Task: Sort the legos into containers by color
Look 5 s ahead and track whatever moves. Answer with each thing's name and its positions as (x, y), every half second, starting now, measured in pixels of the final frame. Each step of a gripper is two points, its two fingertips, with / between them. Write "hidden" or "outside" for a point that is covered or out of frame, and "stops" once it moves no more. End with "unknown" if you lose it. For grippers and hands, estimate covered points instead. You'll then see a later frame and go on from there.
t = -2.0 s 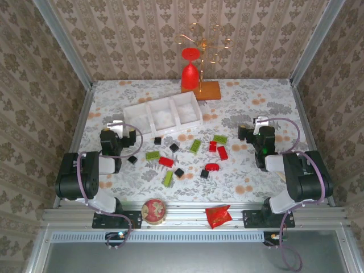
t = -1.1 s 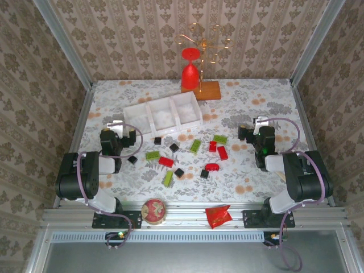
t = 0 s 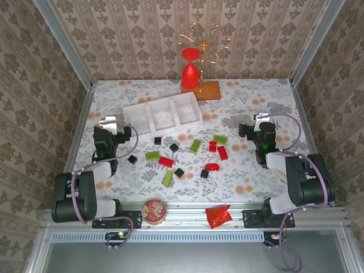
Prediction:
robot's left gripper: (104, 124)/(125, 123) (97, 126)/(118, 122) (110, 151)/(130, 145) (120, 160)/(136, 155) (124, 158)/(137, 154) (124, 161)/(133, 157) (126, 160)/(132, 158) (124, 150)/(129, 148) (128, 124)/(134, 123) (134, 120)/(140, 119) (134, 122)/(139, 122)
robot's right gripper: (244, 124)/(264, 124) (251, 118)/(272, 121) (251, 121)/(271, 128) (248, 122)/(269, 129) (241, 122)/(261, 127) (239, 120)/(259, 125) (238, 121)/(259, 126) (240, 121)/(261, 126) (238, 119)/(259, 125) (239, 123)/(260, 129) (239, 123)/(260, 129)

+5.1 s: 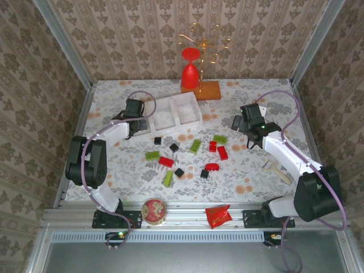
robot's left gripper: (134, 123)/(140, 123) (133, 122)/(141, 121) (130, 119)/(142, 117) (127, 131)/(147, 128) (126, 139)/(146, 134) (127, 140)/(146, 134) (127, 140)/(146, 134) (127, 140)/(146, 134) (126, 139)/(145, 134) (122, 139)/(142, 133) (119, 140)/(139, 133)
robot's right gripper: (239, 123)/(260, 129) (238, 122)/(259, 128) (236, 124)/(256, 129) (224, 133)/(243, 136) (213, 134)/(232, 137) (212, 138)/(230, 141) (212, 140)/(228, 142) (213, 140)/(224, 141) (207, 137)/(218, 138) (177, 124)/(189, 121) (160, 118)/(170, 113)

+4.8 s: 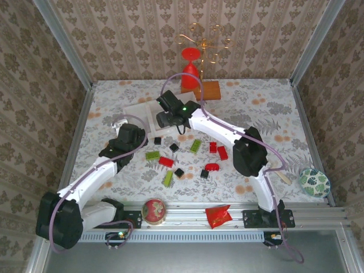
robot's left gripper: (120, 140)/(140, 134) (119, 142)/(139, 135) (120, 142)/(139, 135) (121, 142)/(140, 136) (130, 143)/(145, 138) (148, 138)/(161, 137) (152, 142)/(164, 141) (150, 141)/(162, 140) (149, 141)/(160, 140) (148, 140)/(158, 139) (150, 140)/(156, 139)
robot's right gripper: (163, 119)/(174, 116) (158, 116)/(168, 112) (156, 117)/(170, 111) (159, 120)/(174, 113) (176, 129)/(196, 124) (190, 136)/(211, 133) (192, 135)/(213, 133) stops

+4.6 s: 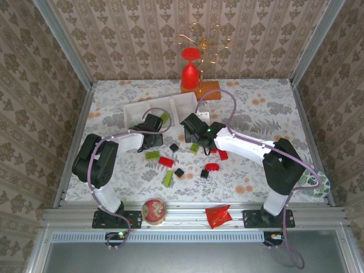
robot's left gripper: (148, 140)/(158, 139) (150, 140)/(156, 139) (151, 141)/(157, 141) (145, 135)/(151, 134) (133, 124)/(138, 123) (133, 119)/(138, 118) (129, 118)/(141, 116) (123, 117)/(142, 112) (118, 120)/(138, 115) (116, 122)/(135, 116) (116, 123)/(135, 116)
robot's right gripper: (192, 133)/(213, 132) (193, 134)/(214, 133) (197, 139)/(217, 138) (203, 144)/(222, 144) (210, 144)/(227, 145) (206, 146)/(221, 146) (207, 147)/(219, 148) (208, 147)/(219, 148) (209, 149)/(218, 149) (207, 148)/(215, 148) (207, 148)/(213, 148)

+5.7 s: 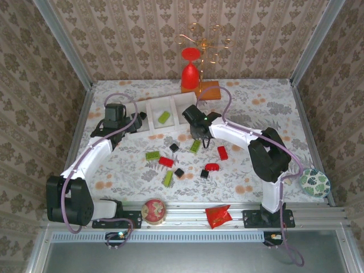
robot's left gripper: (116, 125)/(135, 118) (116, 128)/(135, 122) (116, 131)/(136, 125) (117, 133)/(136, 127) (121, 138)/(141, 133) (128, 145)/(147, 140) (133, 148)/(153, 144) (135, 151)/(155, 147) (140, 153)/(159, 150) (144, 154)/(162, 151) (146, 157)/(162, 155)
robot's right gripper: (199, 133)/(205, 133) (188, 119)/(194, 118) (185, 115)/(191, 114) (185, 116)/(193, 114) (185, 119)/(196, 117) (191, 127)/(211, 124) (204, 134)/(225, 132) stops

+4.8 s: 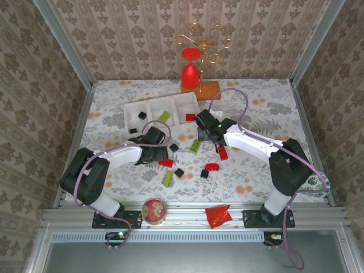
robot's left gripper: (146, 157)/(163, 155) (147, 156)/(159, 154) (146, 152)/(158, 150) (145, 146)/(157, 145) (146, 137)/(158, 136) (148, 127)/(160, 126) (153, 114)/(165, 114) (153, 113)/(168, 113) (151, 113)/(168, 113) (161, 133)/(176, 135) (165, 144)/(178, 146)
robot's right gripper: (206, 133)/(227, 133) (206, 134)/(226, 134) (207, 139)/(227, 141) (207, 139)/(227, 141) (208, 138)/(228, 140) (208, 138)/(228, 140) (212, 140)/(233, 142) (214, 141)/(234, 144) (215, 141)/(236, 144) stops

